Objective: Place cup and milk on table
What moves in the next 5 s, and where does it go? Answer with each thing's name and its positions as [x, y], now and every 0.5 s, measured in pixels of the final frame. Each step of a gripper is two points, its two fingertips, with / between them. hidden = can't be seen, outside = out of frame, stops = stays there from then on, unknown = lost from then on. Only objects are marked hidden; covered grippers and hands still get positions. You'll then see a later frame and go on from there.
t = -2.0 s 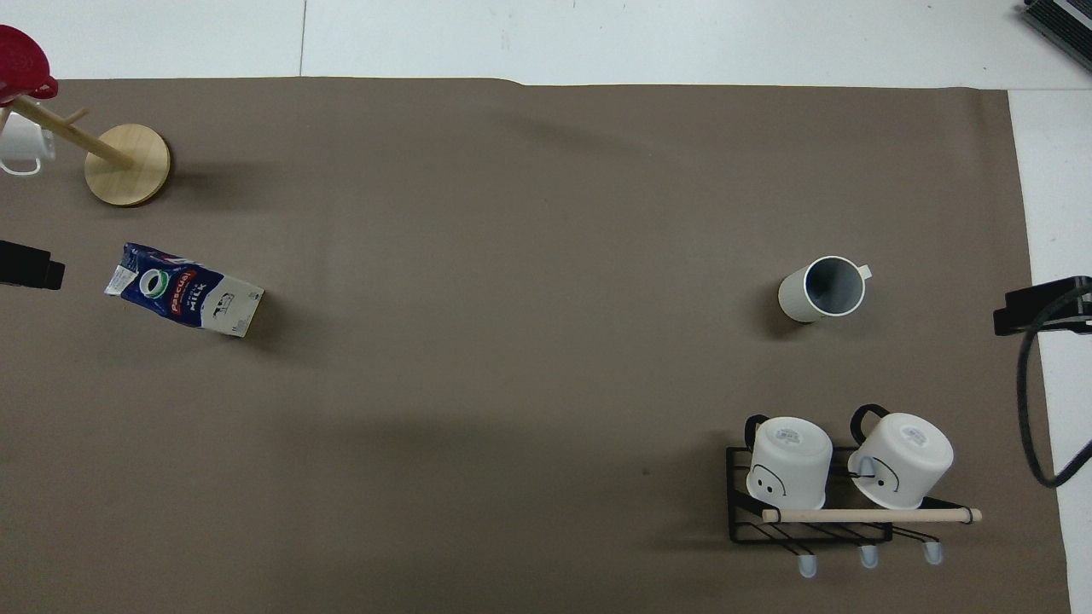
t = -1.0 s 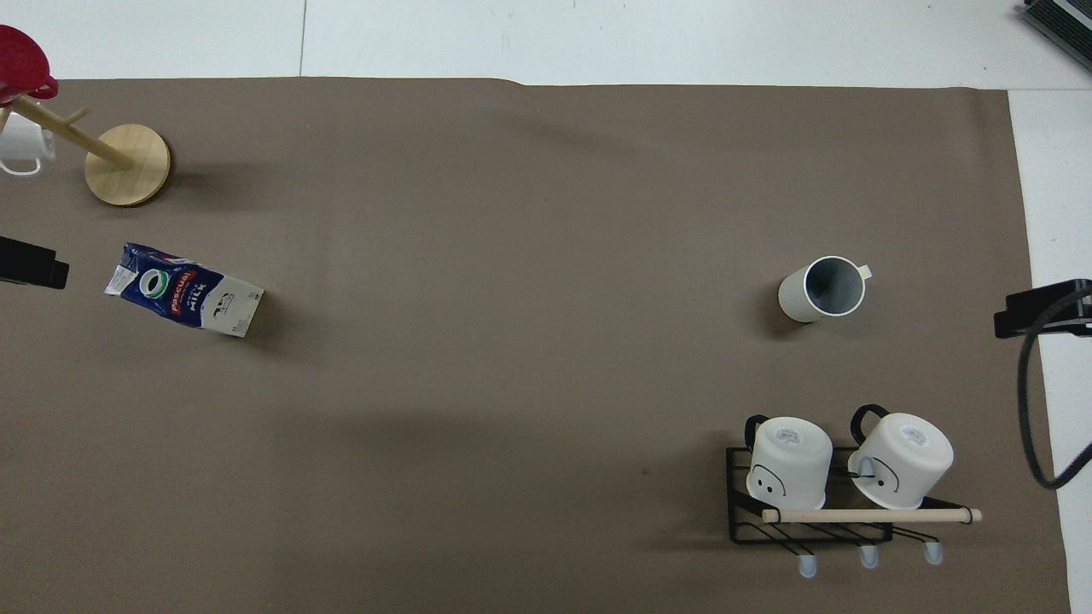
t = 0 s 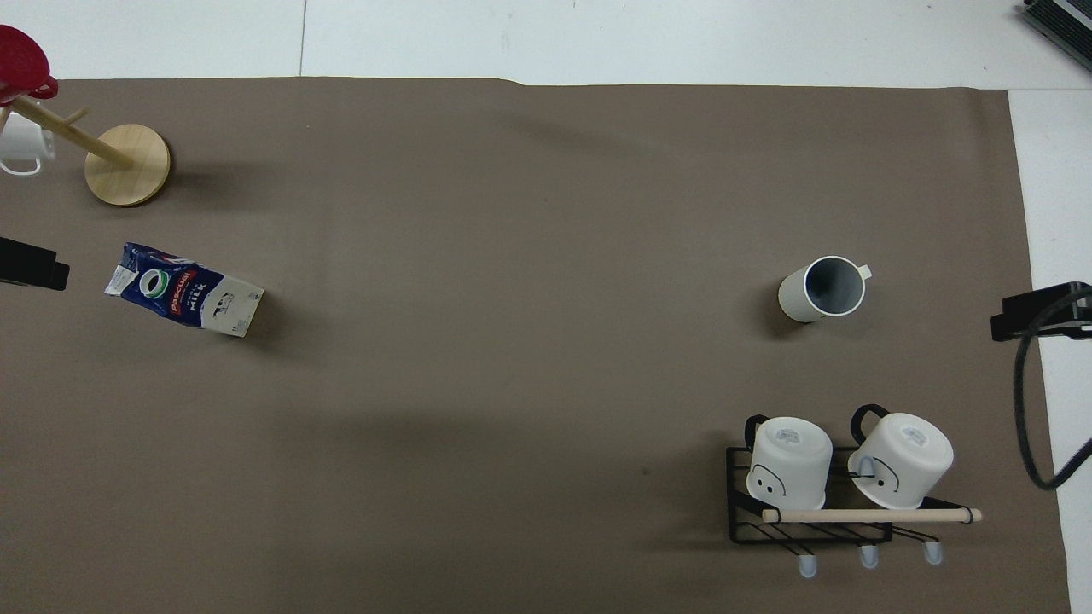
white cup with grey inside: [824, 288] [824, 288] [824, 288] [824, 288] [824, 288] [824, 288] [824, 288] [821, 286] [810, 279] [764, 284] [656, 318]
robot's right gripper: outside/[1001, 328] outside/[1000, 329] outside/[994, 312] [994, 266]/[904, 266] [862, 244]/[792, 249] [844, 275]/[779, 279] [833, 280]/[771, 284] [808, 286]/[780, 286] [791, 277]/[788, 277] [743, 275]/[740, 275] [629, 310]/[626, 309]

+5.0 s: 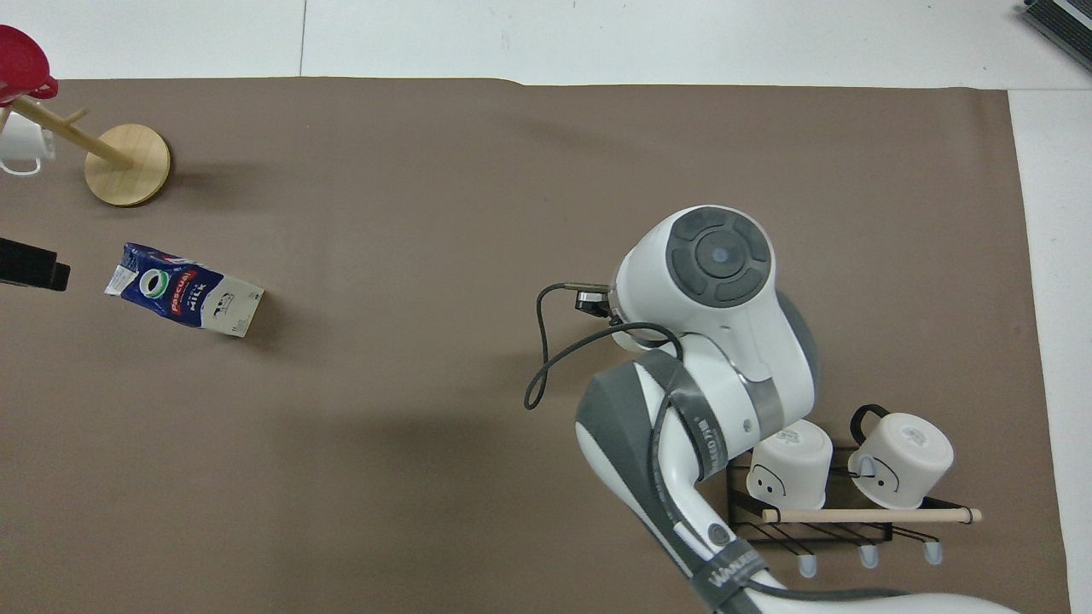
white cup with grey inside: [647, 321] hidden hidden hidden hidden hidden hidden [546, 339] stops
robot's left gripper: [52, 276]/outside [52, 276]/outside [51, 275]/outside [51, 275]/outside [50, 272]/outside [50, 272]/outside [35, 272]/outside [79, 275]/outside [131, 277]/[48, 262] [161, 267]/[84, 252] [178, 279]/[104, 263]
robot's right gripper: [620, 313]/[617, 313] [568, 317]/[565, 317] [537, 332]/[534, 332] [521, 343]/[518, 343] [526, 344]/[523, 344] [528, 343]/[522, 344] [549, 338]/[498, 346] [623, 315]/[551, 318] [752, 301]/[672, 295] [894, 310]/[808, 301] [975, 318]/[889, 309]

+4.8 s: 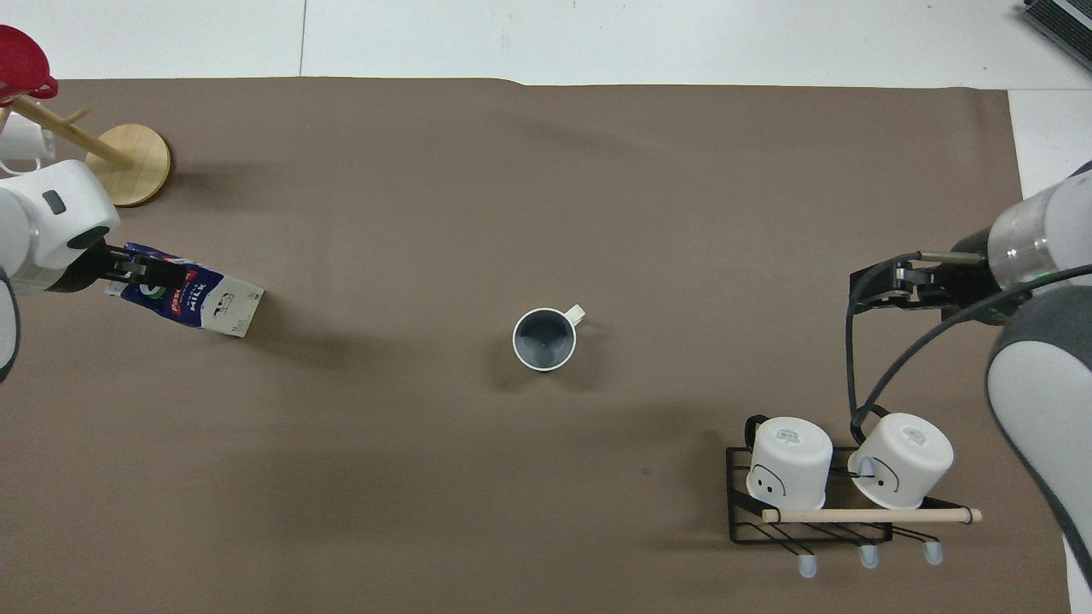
blue and white milk carton: [186, 292] [186, 292] [188, 289] [241, 285] [338, 300] [430, 322] [464, 334] [456, 329] stops
robot's left gripper: [173, 273]/[98, 258] [179, 281]/[106, 266] [169, 278]/[132, 271] [211, 273]/[175, 265] [353, 290]/[317, 287] [430, 310]/[394, 310] [461, 324]/[427, 323] [467, 322]/[411, 321] [433, 310]/[354, 310] [299, 314]/[212, 306] [132, 303]/[35, 288]
robot's right gripper: [940, 312]/[853, 302] [1019, 322]/[933, 311] [1045, 298]/[954, 287] outside/[1008, 303] outside/[1018, 316] outside/[1011, 321] stops

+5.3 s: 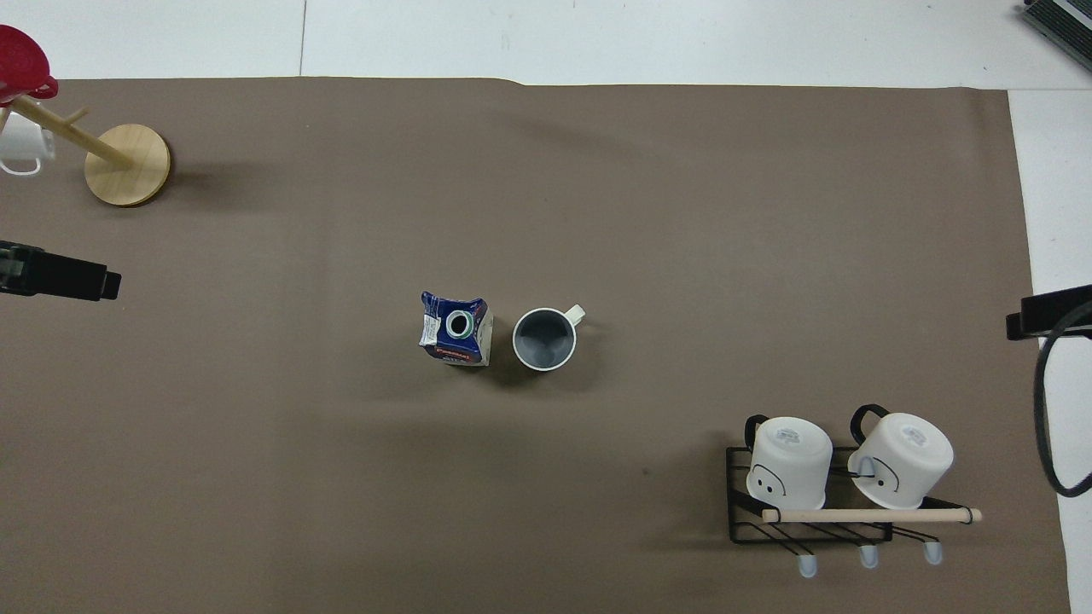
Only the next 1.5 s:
robot's left gripper: [105, 283]/[3, 268] [77, 271]/outside stops

